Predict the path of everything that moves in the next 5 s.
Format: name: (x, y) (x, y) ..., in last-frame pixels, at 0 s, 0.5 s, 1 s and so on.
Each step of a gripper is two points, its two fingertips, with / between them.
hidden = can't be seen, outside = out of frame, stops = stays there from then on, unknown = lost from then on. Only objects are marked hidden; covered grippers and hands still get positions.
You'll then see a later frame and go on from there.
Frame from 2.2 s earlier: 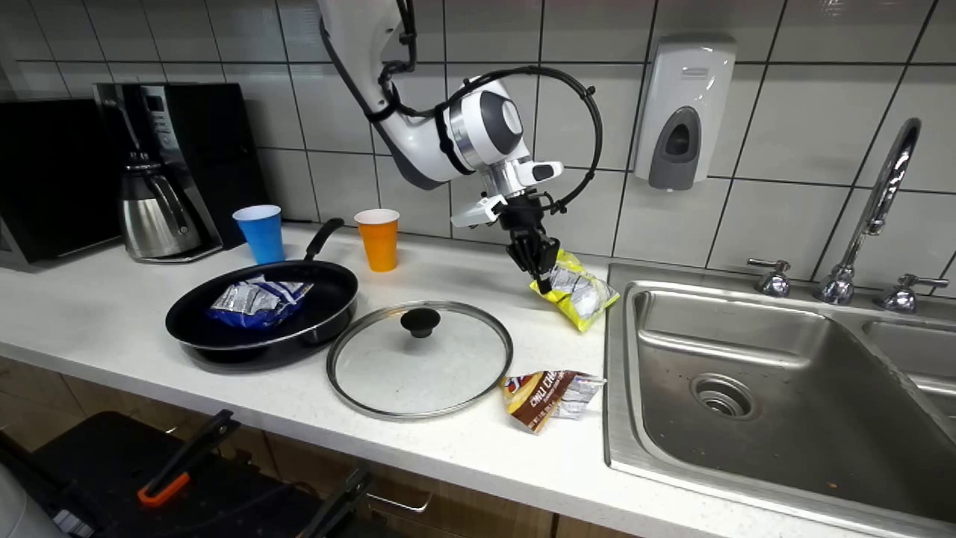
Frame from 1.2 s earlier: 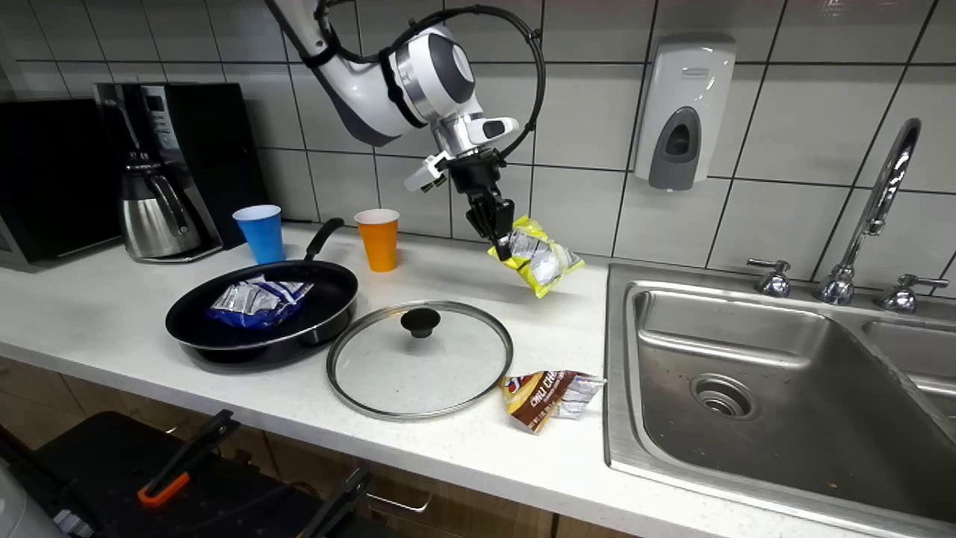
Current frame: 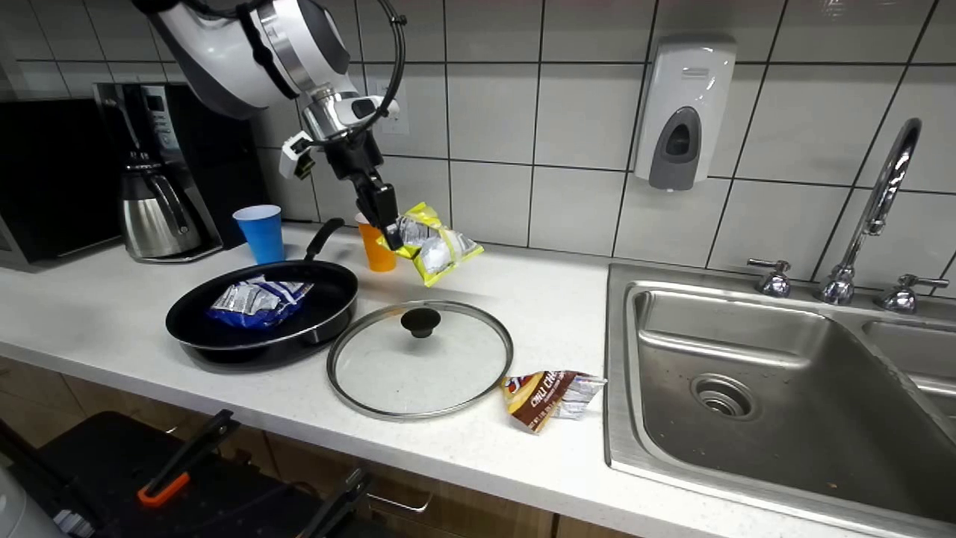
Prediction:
yellow snack bag: (430, 244) (397, 239) (366, 242) (335, 253) (321, 263) (310, 276) (300, 286) (301, 290) (302, 298) (307, 295) (312, 291)
blue snack bag: (258, 302) (258, 302) (258, 302) (258, 302) (257, 302) (248, 304) (234, 310) stops
gripper: (397, 248)/(396, 248) (364, 244)/(364, 244) (333, 246)/(333, 246) (304, 257)/(304, 257) (288, 265)/(288, 265) (278, 278)/(277, 278) (265, 283)/(265, 283) (267, 286)/(266, 286) (276, 293)/(273, 293) (292, 280)/(276, 283) (303, 259)/(282, 262)

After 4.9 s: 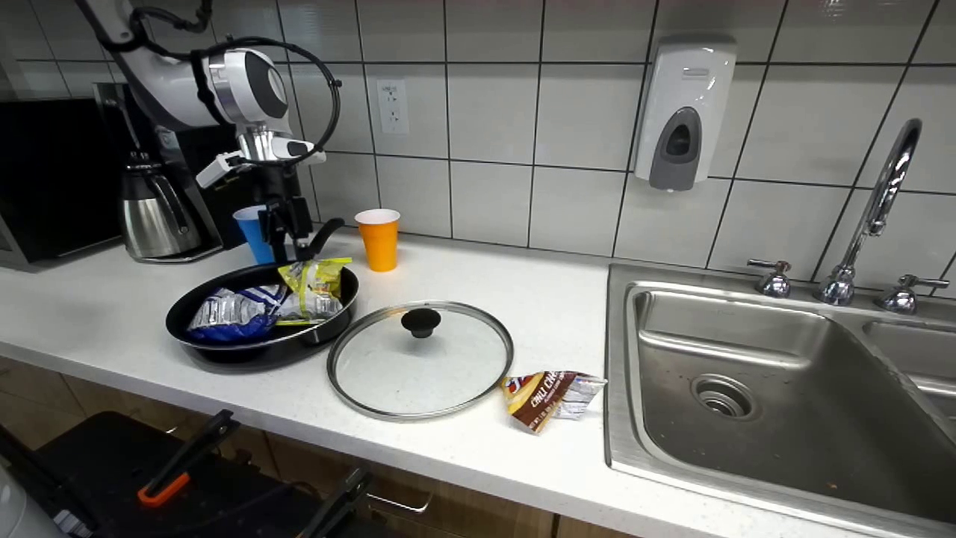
gripper: (303, 262)/(282, 265) (312, 247)/(291, 250) (324, 236)/(304, 236) (329, 237)/(309, 232) (341, 244)/(328, 237) (377, 261)/(372, 246) (379, 263)/(374, 247) (379, 263)/(374, 248) (407, 268)/(404, 251) (448, 286)/(452, 261) (501, 317)/(510, 280)

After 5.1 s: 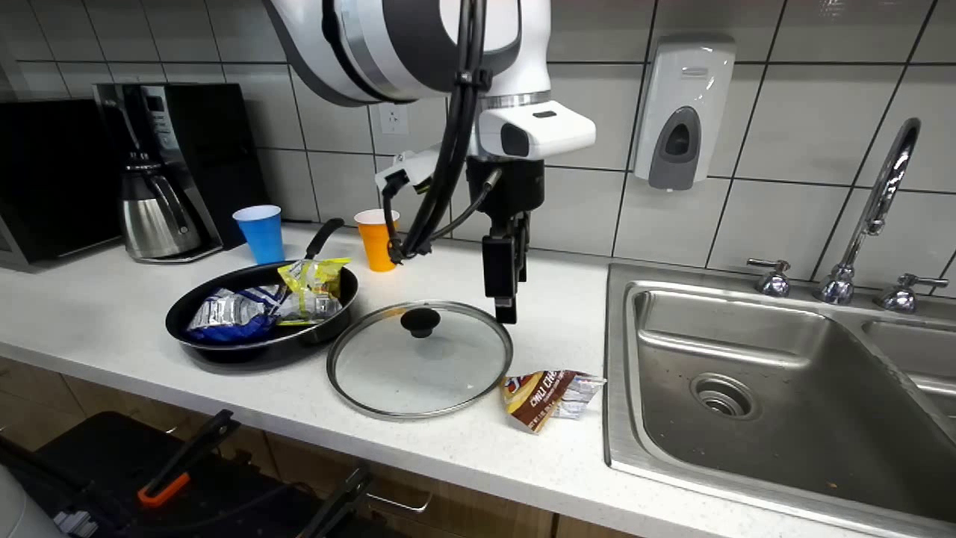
brown snack bag: (550, 399) (550, 399) (550, 399) (550, 399) (550, 399) (549, 395) (551, 382) (548, 354) (525, 308) (481, 266) (420, 245)
gripper: (507, 320)/(517, 282) (537, 349)/(546, 305) (551, 377)/(558, 331) (569, 395)/(574, 349) (566, 411)/(570, 368) (568, 399)/(569, 382) (565, 380)/(565, 379) (573, 348)/(573, 347) (549, 300)/(549, 299) (496, 253)/(496, 252) (432, 234)/(431, 233)

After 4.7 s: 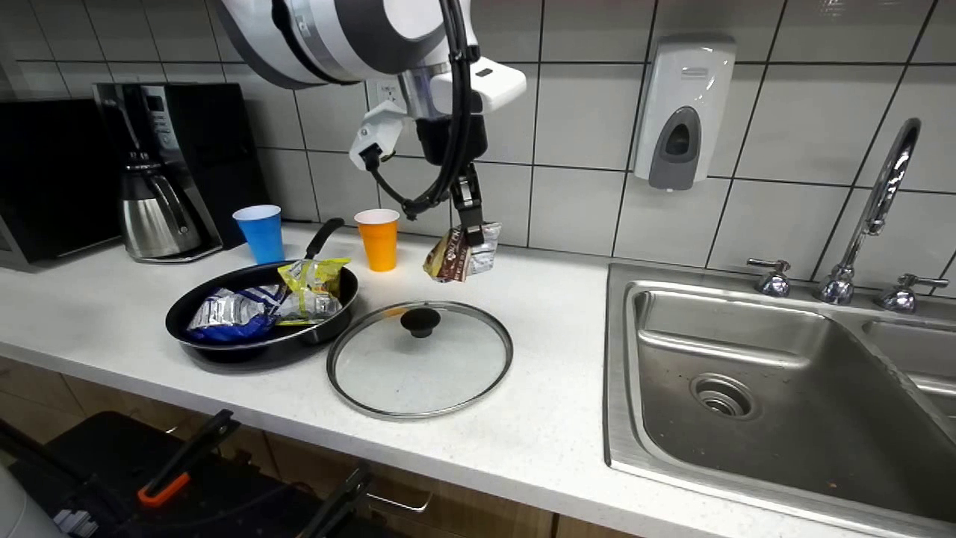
brown snack bag: (462, 253) (399, 242) (341, 247) (286, 266) (279, 286) (275, 306) (281, 315) (289, 316) stops
gripper: (476, 243)/(475, 242) (414, 232)/(413, 232) (349, 235)/(349, 235) (304, 254)/(303, 254) (293, 286)/(293, 286) (292, 304)/(291, 303) (301, 307)/(300, 306) (327, 295)/(315, 284) (360, 267)/(340, 247) (380, 266)/(359, 250) (392, 276)/(358, 263)

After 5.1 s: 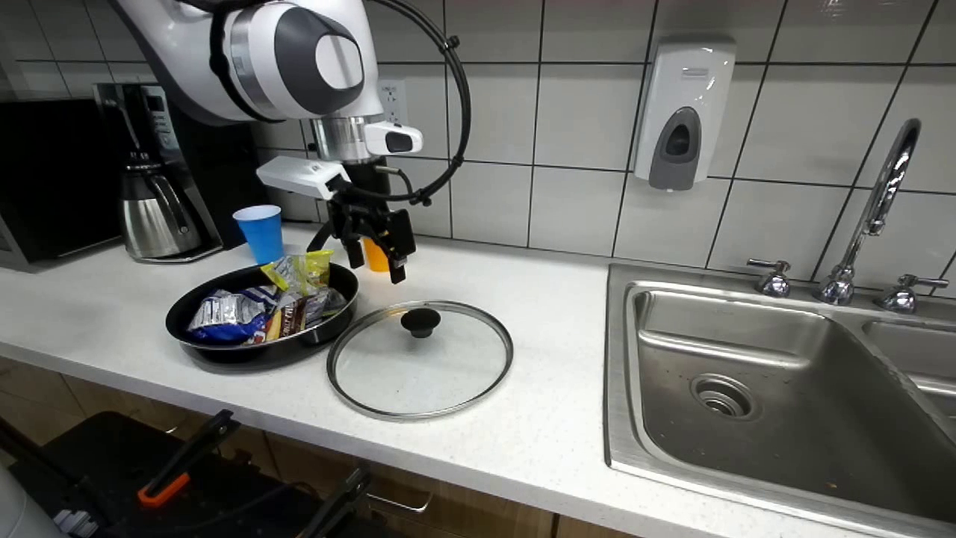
glass lid with black knob: (420, 359) (420, 359) (420, 359) (420, 359) (420, 359) (420, 359) (420, 359) (421, 359) (426, 352) (434, 336) (431, 325)
gripper: (397, 280)/(358, 267) (416, 300)/(368, 286) (414, 300)/(366, 286) (421, 305)/(372, 290) (434, 313)/(385, 299) (442, 327)/(393, 314) (444, 330)/(399, 318) (439, 331)/(406, 322) (441, 326)/(407, 319) (456, 304)/(419, 300) (453, 292)/(414, 288)

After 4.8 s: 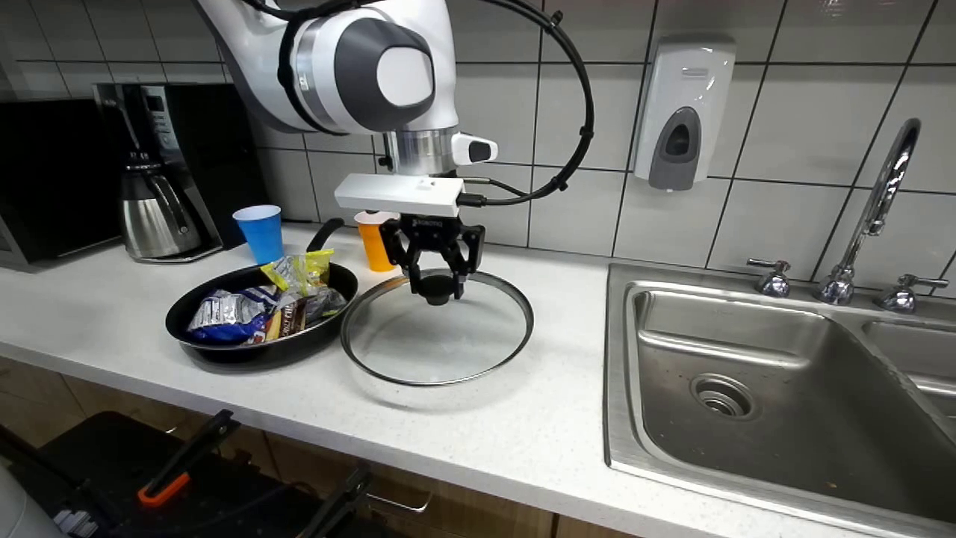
glass lid with black knob: (436, 327) (422, 322) (393, 310) (369, 294) (347, 282) (326, 278) (301, 277) (282, 282) (277, 284) (273, 285) (268, 287)
gripper: (456, 295)/(418, 291) (444, 288)/(405, 284) (414, 275)/(375, 274) (390, 260)/(351, 260) (367, 248)/(329, 250) (347, 248)/(311, 250) (323, 247)/(287, 250) (303, 253)/(264, 255) (302, 254)/(263, 257) (297, 255)/(258, 258) (292, 256)/(253, 259)

